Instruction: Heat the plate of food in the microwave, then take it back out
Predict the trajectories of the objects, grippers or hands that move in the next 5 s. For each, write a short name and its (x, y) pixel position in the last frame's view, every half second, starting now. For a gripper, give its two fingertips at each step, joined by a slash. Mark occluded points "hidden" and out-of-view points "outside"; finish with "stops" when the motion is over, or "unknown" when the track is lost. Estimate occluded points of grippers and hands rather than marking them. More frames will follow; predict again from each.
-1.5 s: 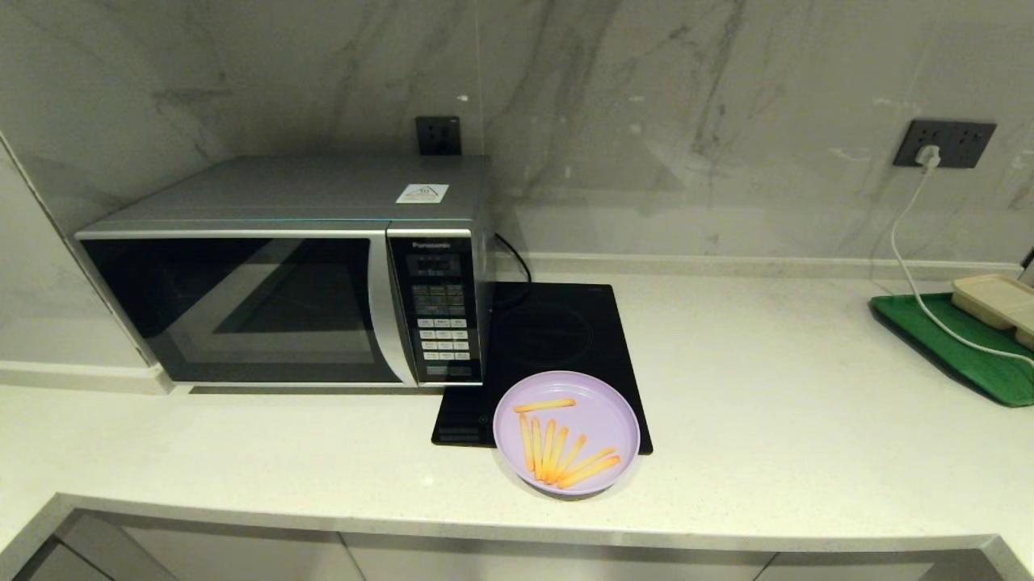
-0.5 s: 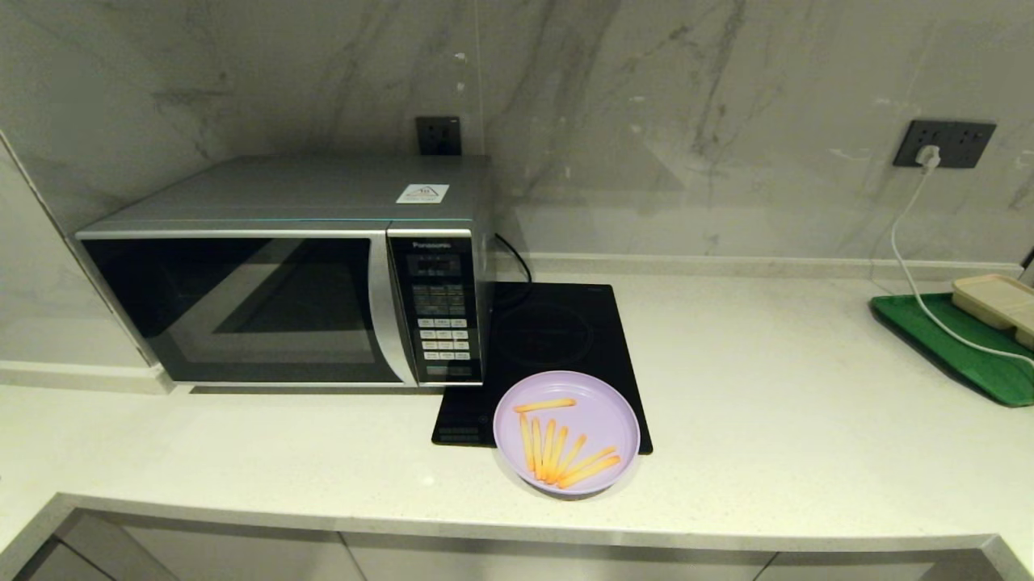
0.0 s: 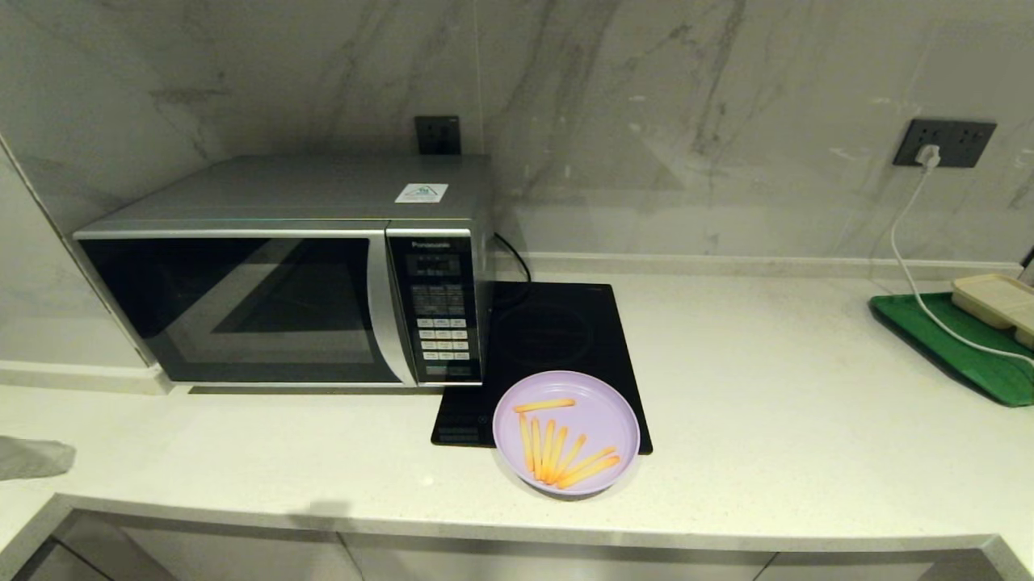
robot's left gripper: (83, 465)/(86, 465) (212, 478)/(259, 473) (221, 439)/(294, 424) (294, 389)/(334, 359) (340, 370)/(353, 362) (357, 353)/(364, 362) (373, 331)/(377, 355) (392, 327)/(392, 350) (399, 332)/(395, 352) (402, 346)/(395, 362) (402, 351)/(394, 367)

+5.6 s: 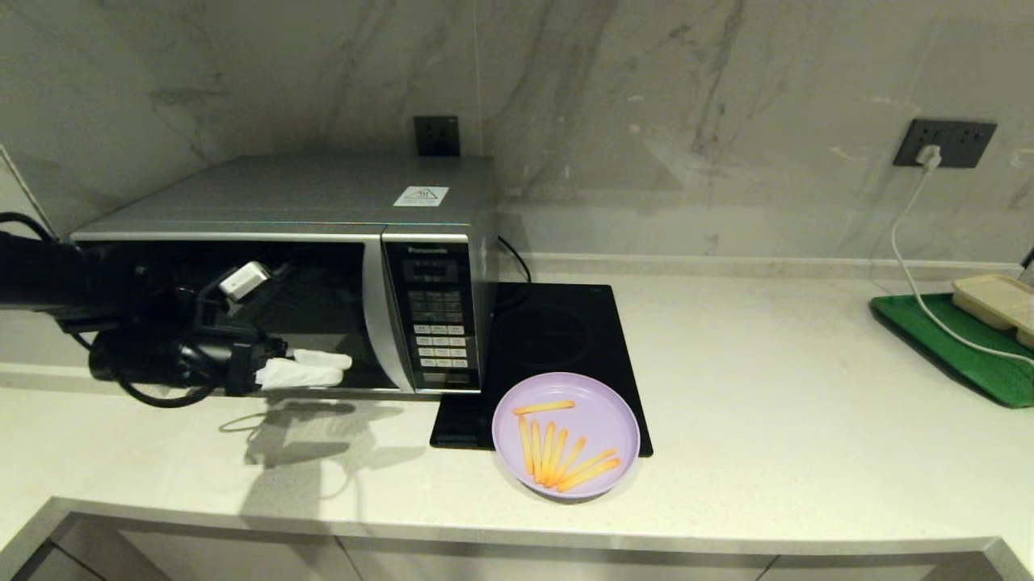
microwave door: (255, 311) (257, 310) (257, 308) (258, 306) (258, 304) (260, 309) (254, 318) (244, 328) (236, 339) (227, 350) (223, 355)
robot's left gripper: (368, 377)/(360, 386) (351, 371)/(345, 383) (388, 356)/(383, 375) (399, 348)/(395, 369) (411, 347)/(402, 367) (414, 356)/(398, 363) (410, 357)/(394, 364) (366, 387)/(343, 390) (278, 452)/(277, 474) (183, 444)/(220, 474) (87, 407)/(152, 423)

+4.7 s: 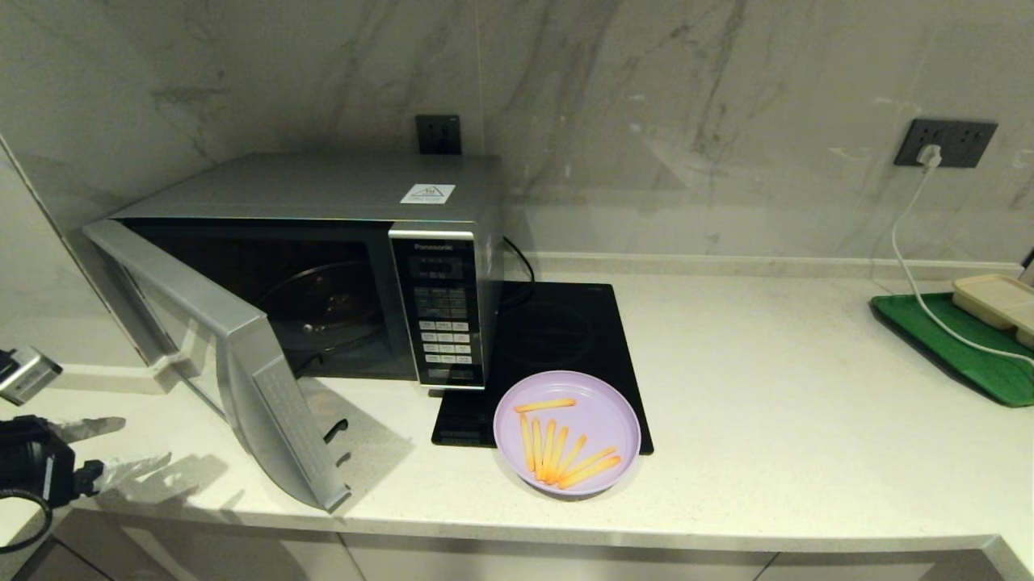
microwave door: (223, 355) (223, 355) (223, 355) (223, 355) (223, 355) (223, 355) (214, 358) (150, 379) (86, 401) (54, 393) (49, 391)
robot's left gripper: (150, 435)/(194, 465) (68, 385)/(121, 379) (84, 265)/(86, 265) (109, 211)/(112, 211) (220, 227)/(223, 227) (254, 244)/(256, 244) (252, 290)/(254, 290) (178, 309)/(181, 309) (18, 327)/(23, 326) (32, 321)/(36, 321) (85, 326)/(89, 326)

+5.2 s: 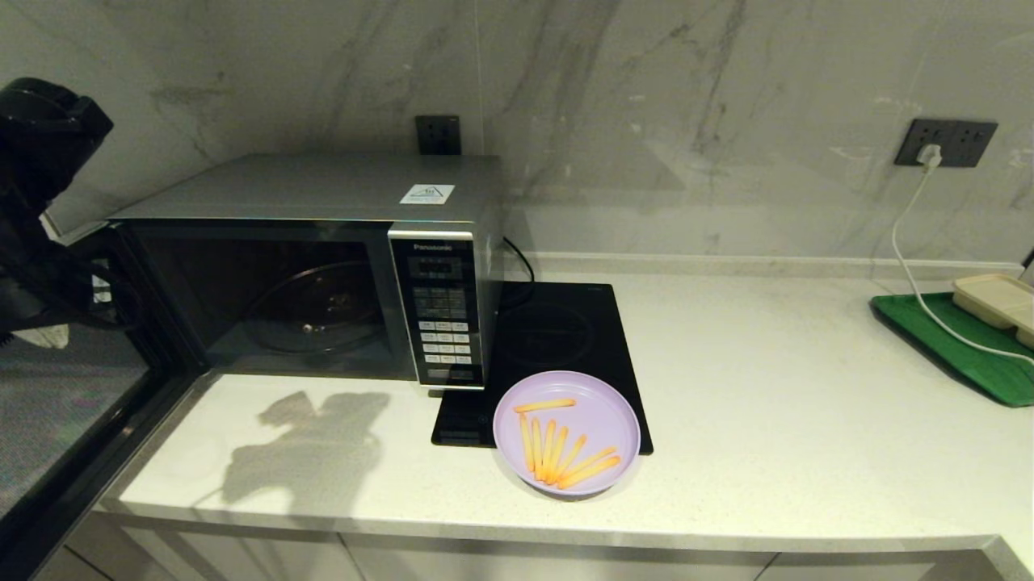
microwave door: (53, 397) (61, 402) (41, 378) (42, 381) stops
robot's left gripper: (70, 341)/(74, 341) (4, 360)/(8, 359) outside outside (24, 335)/(28, 334) (243, 343)/(246, 343) (396, 427)/(438, 421) (440, 447)/(506, 436) (441, 454)/(516, 444) (444, 466)/(523, 458) (459, 457)/(536, 453)

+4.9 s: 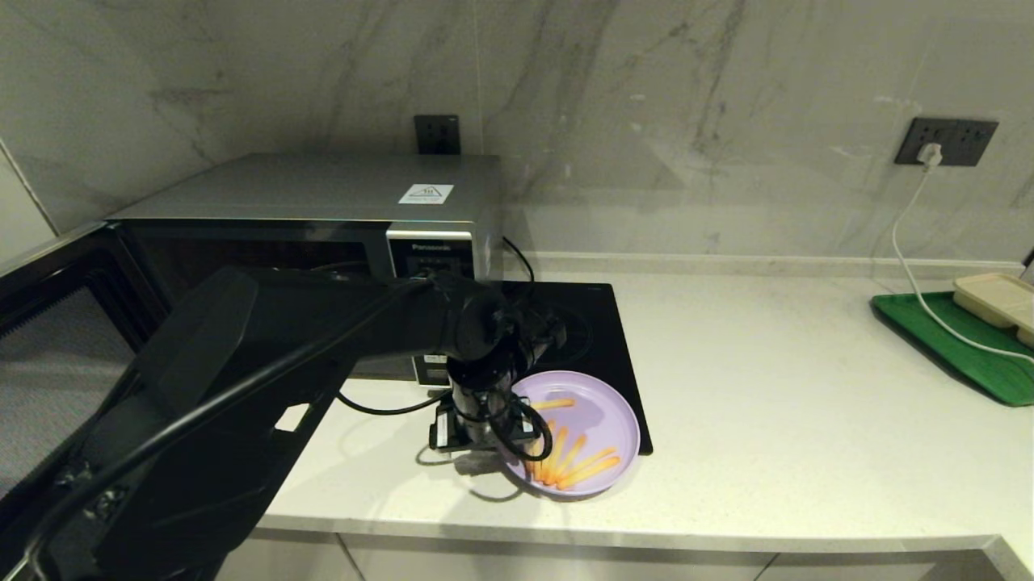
purple plate of fries: (565, 432) (565, 432) (565, 432) (565, 433) (561, 443) (554, 456) (559, 453) (564, 450) (567, 445) (544, 454) (488, 442)
robot's left gripper: (457, 460)/(534, 455) (467, 459)/(545, 453) (453, 453)/(530, 445) (450, 458)/(526, 450) (458, 463)/(518, 458) (489, 461)/(497, 461) (491, 460)/(498, 459) (501, 454)/(504, 454) (503, 451)/(506, 450) (473, 462)/(476, 461) (406, 468)/(409, 466)

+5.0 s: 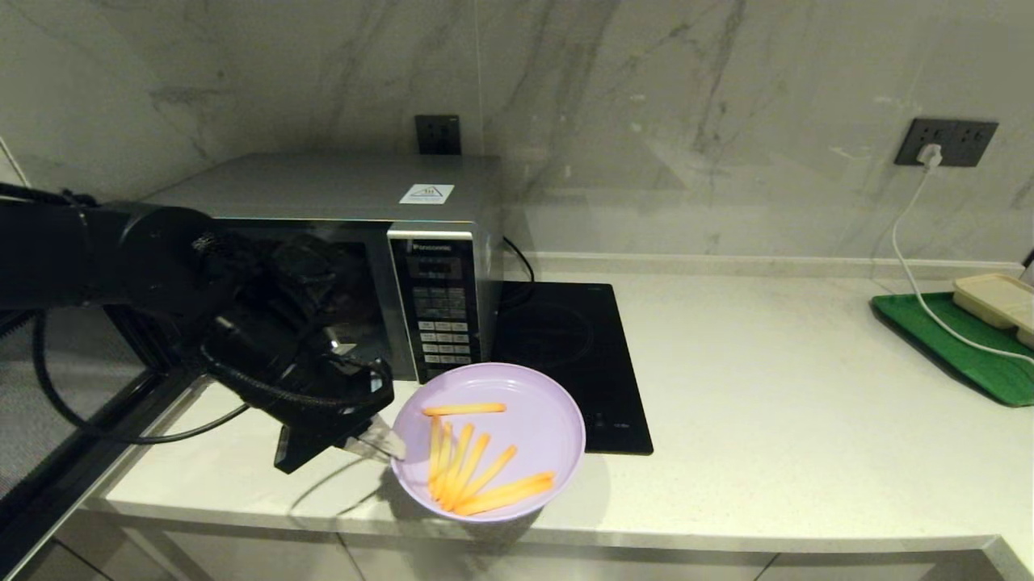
purple plate of fries: (488, 442) (378, 417) (301, 382) (282, 348) (290, 320) (311, 304) (315, 301) stops
robot's left gripper: (406, 468)/(409, 466) (298, 482)/(302, 479) (212, 448)/(215, 445) (218, 413)/(220, 411) (265, 377)/(266, 374) (299, 346)/(300, 344) stops

